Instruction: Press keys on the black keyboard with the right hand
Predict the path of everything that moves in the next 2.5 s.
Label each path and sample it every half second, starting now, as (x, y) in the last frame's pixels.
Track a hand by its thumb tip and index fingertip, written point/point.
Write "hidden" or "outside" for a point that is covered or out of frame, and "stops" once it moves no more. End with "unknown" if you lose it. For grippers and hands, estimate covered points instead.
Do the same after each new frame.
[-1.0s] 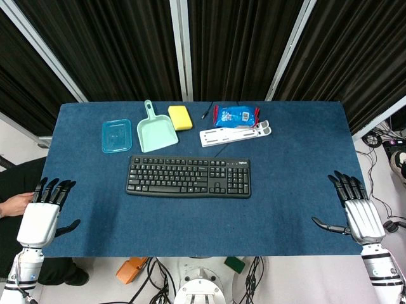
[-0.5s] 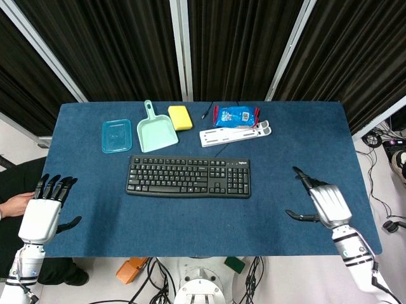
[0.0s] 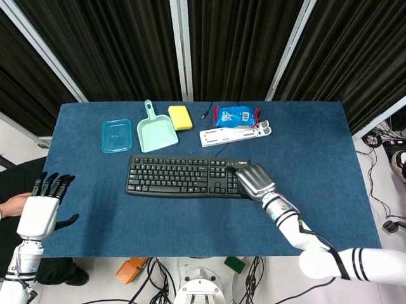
left robot hand: (79, 215)/(75, 176) (75, 215)/(70, 177) (74, 215)/(69, 177) (72, 216)/(66, 177) stops
right robot hand: (240, 187)/(227, 168) (205, 189)/(193, 173) (198, 191)/(186, 177) (197, 192)/(184, 177) (210, 185)/(199, 164) (257, 174)/(251, 139)

